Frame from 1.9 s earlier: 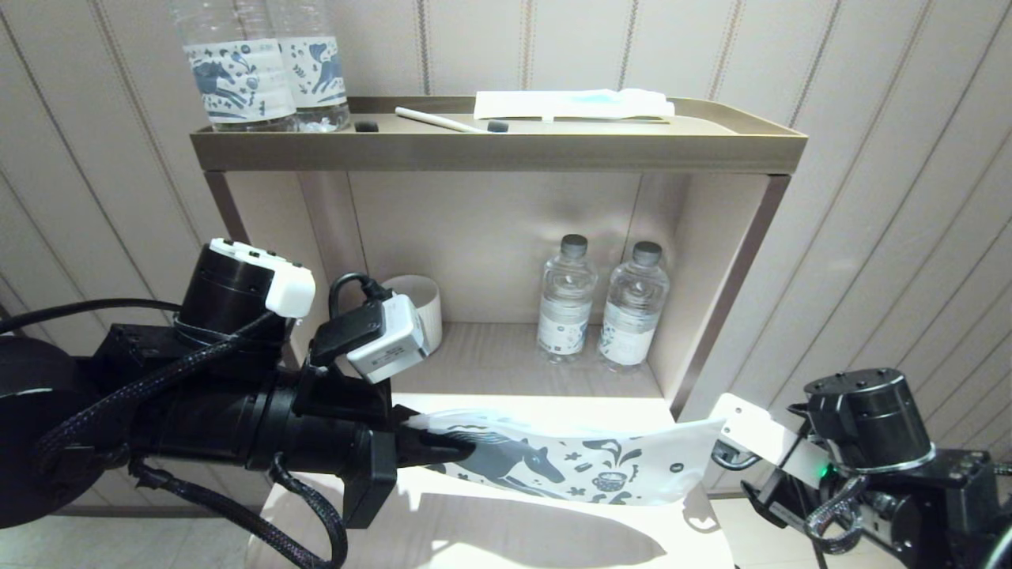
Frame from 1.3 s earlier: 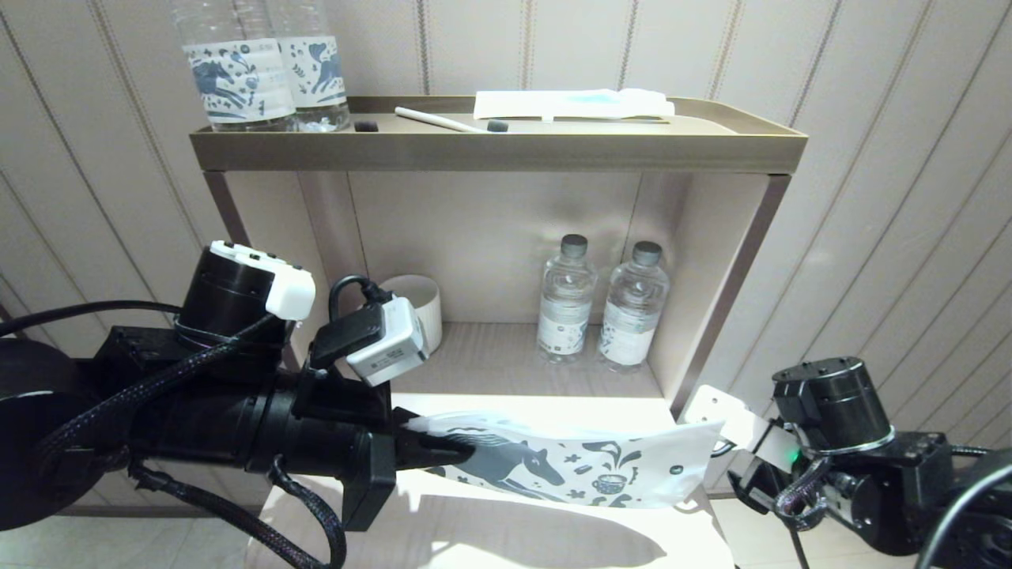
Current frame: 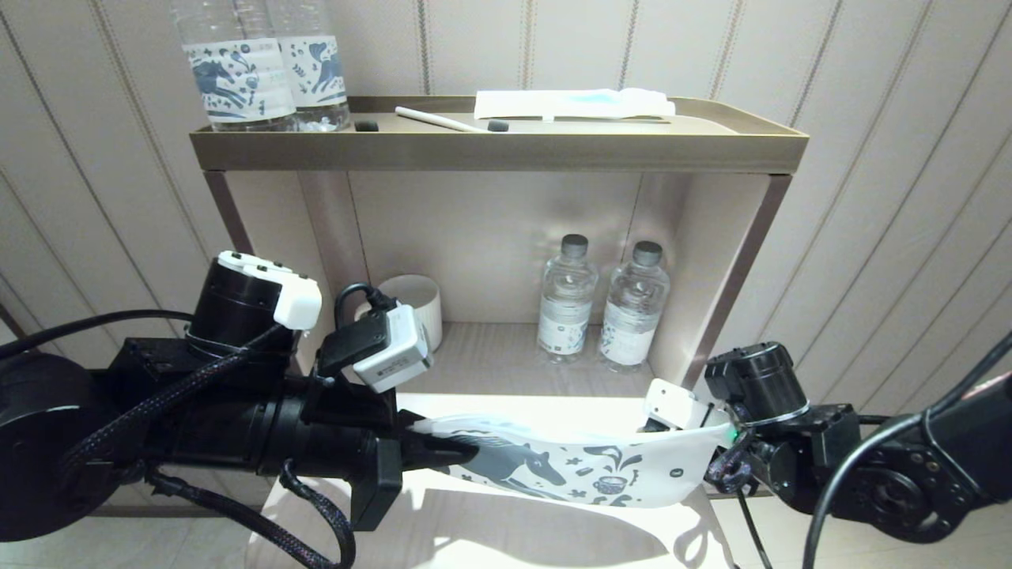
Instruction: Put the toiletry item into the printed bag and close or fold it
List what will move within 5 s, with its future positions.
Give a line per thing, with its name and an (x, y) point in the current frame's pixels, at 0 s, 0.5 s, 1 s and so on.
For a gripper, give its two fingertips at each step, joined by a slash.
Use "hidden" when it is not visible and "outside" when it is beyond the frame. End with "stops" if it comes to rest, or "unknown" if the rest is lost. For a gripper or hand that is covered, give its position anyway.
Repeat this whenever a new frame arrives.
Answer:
white bag with blue print: (572, 465) (572, 466) (573, 464) (576, 458) (575, 454) (570, 434) (548, 432) (523, 434) (513, 441) (511, 450) (510, 452)
robot's left gripper: (475, 449)/(476, 452) (476, 450)/(477, 453) (477, 449)/(478, 452) (479, 444)/(480, 447) (478, 443)/(479, 445) (474, 421)/(475, 423) (451, 379)/(452, 381) stops
robot's right gripper: (703, 456)/(733, 383) (703, 453)/(732, 381) (709, 430)/(722, 399) (709, 416)/(710, 413) (708, 378)/(710, 376) (676, 378)/(678, 376) (617, 388)/(620, 386) (629, 411)/(632, 409) (606, 443)/(621, 433) (568, 465)/(621, 434) (545, 475)/(609, 436)

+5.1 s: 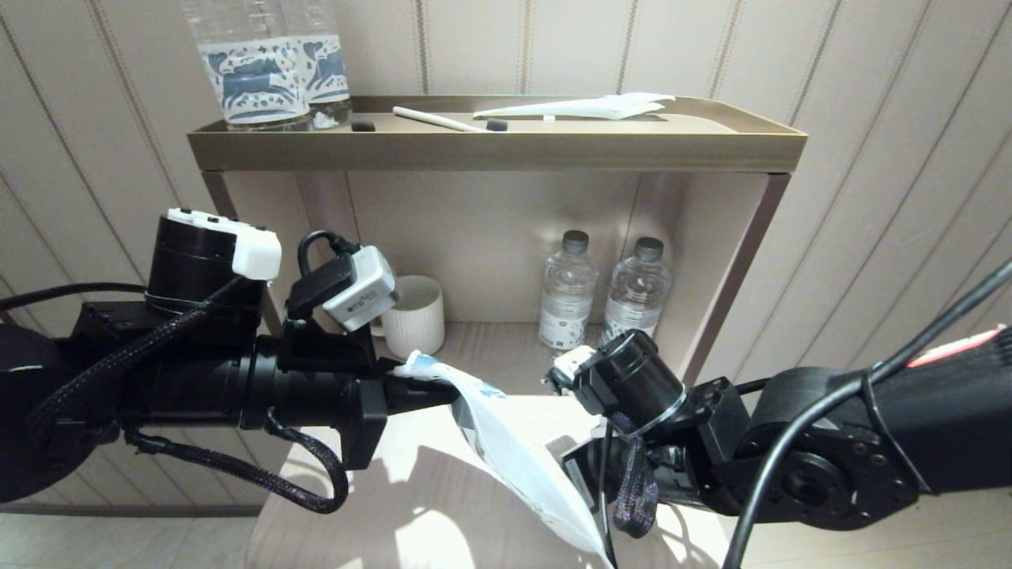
white bag with blue print: (509, 452) (504, 453) (501, 454) (506, 461) (512, 469) (515, 472) (517, 475) (518, 477) (526, 484) (536, 492) (535, 491)
robot's left gripper: (454, 385)/(455, 387) (454, 388)/(455, 391) (455, 391)/(456, 394) (462, 401)/(463, 403) (468, 411)/(469, 413) (470, 417)/(470, 419) (471, 420)/(472, 422) (474, 424)/(475, 426) (475, 427)/(476, 430) (480, 440)/(481, 443) (480, 440)/(481, 443)
robot's right gripper: (543, 477)/(608, 436) (528, 477)/(594, 432) (507, 473)/(572, 424) (531, 476)/(596, 428) (538, 471)/(603, 424) (546, 481)/(612, 430) (547, 490)/(613, 436) (551, 484)/(618, 431) (547, 455)/(613, 411) (563, 436)/(629, 398) (557, 453)/(624, 412)

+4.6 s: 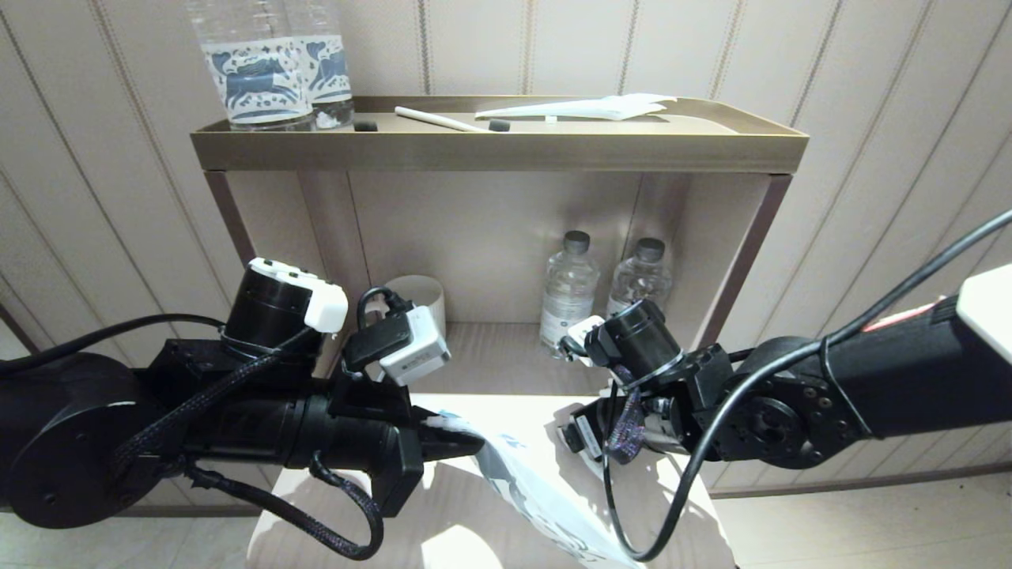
white bag with blue print: (538, 493) (534, 491) (531, 488) (532, 489) (533, 490) (535, 490) (547, 492) (555, 482) (562, 472) stops
small white toiletry packet: (590, 460) (576, 458) (561, 457) (565, 456) (569, 455) (582, 445) (606, 417) (583, 392) (561, 367) (551, 389) (553, 403)
robot's left gripper: (480, 441)/(481, 443) (480, 439)/(481, 441) (480, 436)/(480, 439) (480, 437)/(481, 440) (480, 438)/(481, 440) (480, 437)/(480, 440) (481, 437)/(482, 439) (489, 424)/(490, 426) stops
robot's right gripper: (563, 435)/(629, 398) (557, 458)/(624, 415) (564, 479)/(630, 435) (559, 485)/(626, 447) (582, 489)/(614, 468) (603, 467)/(605, 466) (608, 423)/(610, 422) (605, 382)/(607, 381) (565, 375)/(567, 374) (547, 401)/(550, 400) (555, 422)/(557, 420)

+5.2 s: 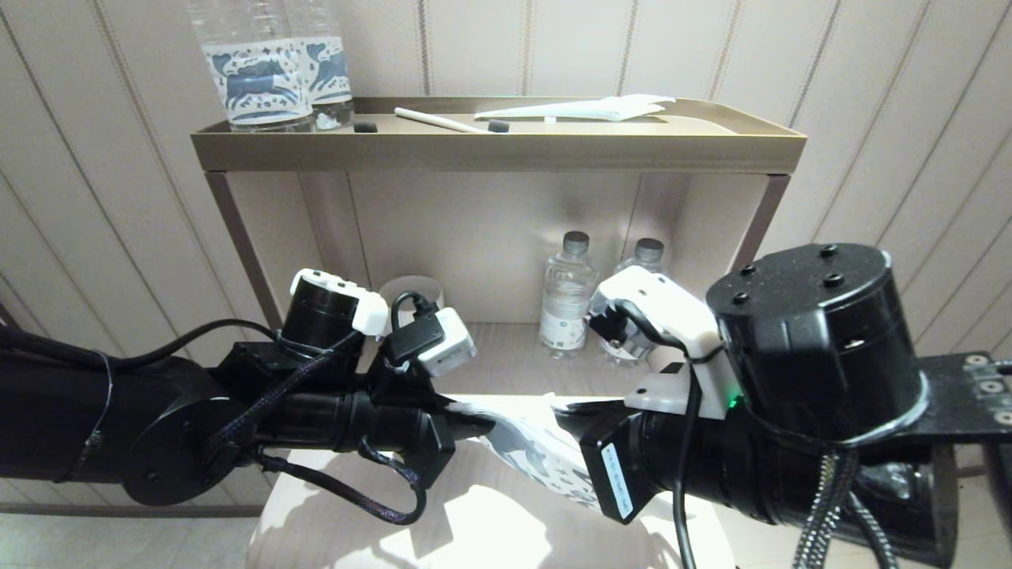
white bag with blue print: (566, 469) (566, 469) (565, 471) (564, 472) (563, 472) (564, 470) (567, 458) (574, 429) (571, 430) (565, 438) (566, 440)
small white toiletry packet: (557, 403) (563, 425) (554, 431) (545, 435) (538, 436) (538, 427) (541, 414) (550, 393) (548, 397) (543, 407) (548, 413)
robot's left gripper: (491, 422)/(492, 424) (492, 423)/(493, 425) (492, 423)/(493, 425) (491, 424)/(492, 426) (491, 424)/(492, 426) (491, 427)/(492, 429) (488, 420)/(489, 422) (489, 392)/(490, 394) (488, 393)/(490, 395) (493, 400)/(495, 402) (494, 402)/(496, 404)
robot's right gripper: (559, 418)/(562, 416) (566, 440)/(568, 438) (560, 467)/(562, 464) (553, 464)/(556, 462) (539, 448)/(542, 446) (541, 438)/(544, 436) (544, 413)/(546, 411) (560, 407)/(562, 404) (547, 412)/(549, 409) (545, 417)/(547, 415) (549, 406)/(551, 405)

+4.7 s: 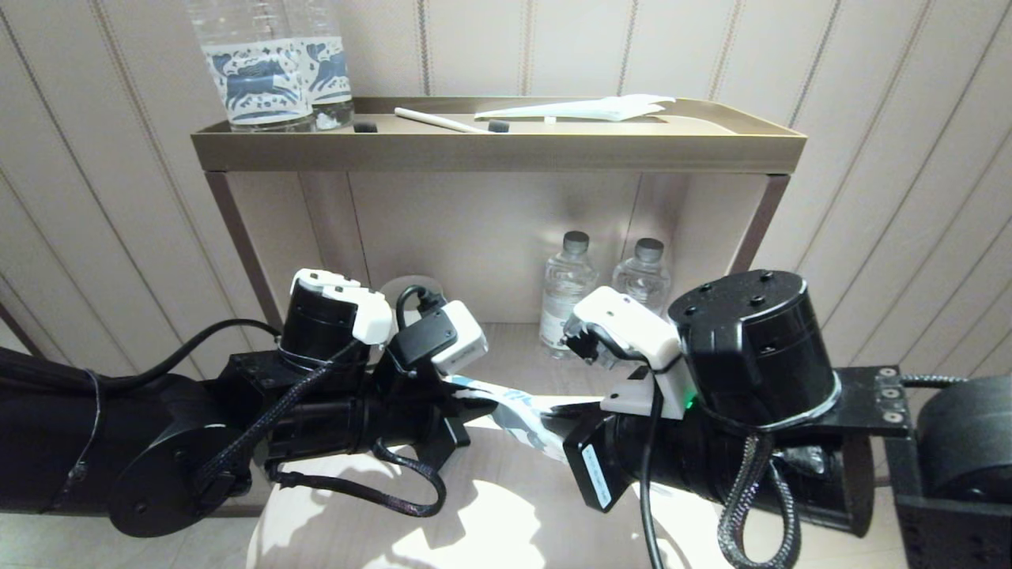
small white toiletry packet: (541, 411) (552, 415) (563, 418) (573, 423) (564, 431) (563, 423) (561, 425) (560, 427) (558, 430) (555, 431) (562, 424)
robot's left gripper: (494, 401)/(495, 403) (495, 402)/(496, 404) (495, 399)/(497, 401) (494, 397)/(495, 399) (494, 398)/(495, 400) (493, 400)/(494, 402) (493, 402)/(494, 404) (496, 410)/(498, 412) (508, 422)/(509, 425) (510, 426)/(511, 428) (506, 411)/(507, 413)
robot's right gripper: (546, 418)/(548, 416) (557, 403)/(559, 401) (567, 405)/(570, 403) (578, 431)/(580, 428) (568, 443)/(569, 441) (568, 435)/(570, 433) (572, 431)/(574, 428) (569, 431)/(570, 429) (563, 437)/(564, 435) (560, 438)/(561, 436) (571, 422)/(573, 420)

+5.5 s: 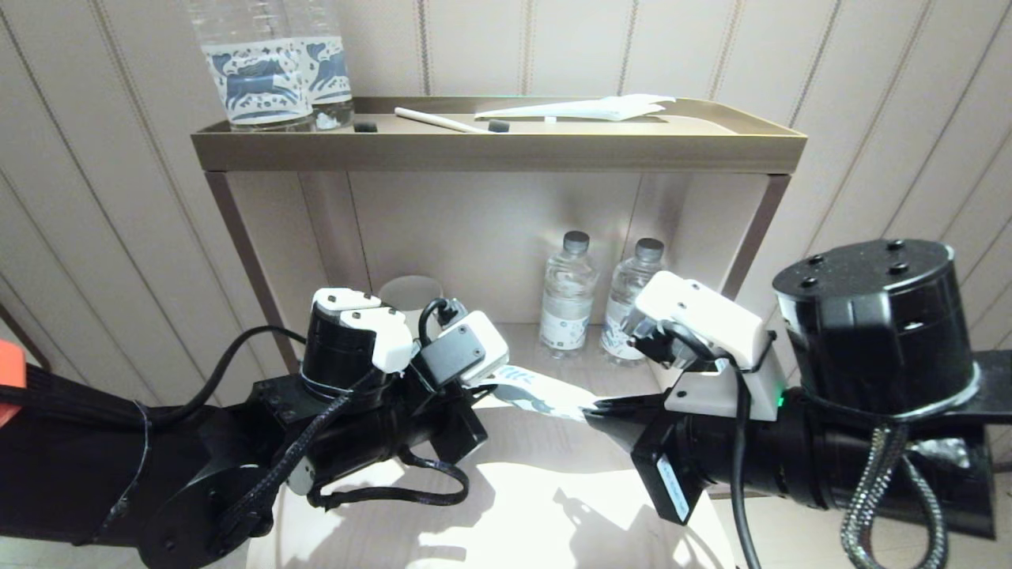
white bag with blue print: (588, 409) (591, 389) (588, 394) (586, 397) (584, 403) (588, 405) (590, 403) (587, 407) (590, 407) stops
small white toiletry packet: (582, 406) (609, 407) (611, 394) (605, 407) (599, 415) (604, 418) (613, 419) (597, 422) hidden hidden hidden
robot's right gripper: (590, 414)/(591, 412) (613, 415)/(615, 413) (619, 401)/(621, 399) (612, 416)/(614, 414) (605, 425)/(607, 423) (615, 430)/(617, 428) (622, 433)/(623, 431) (606, 431)/(608, 429) (628, 427)/(630, 425) (638, 447)/(640, 444) (632, 453)/(634, 451)

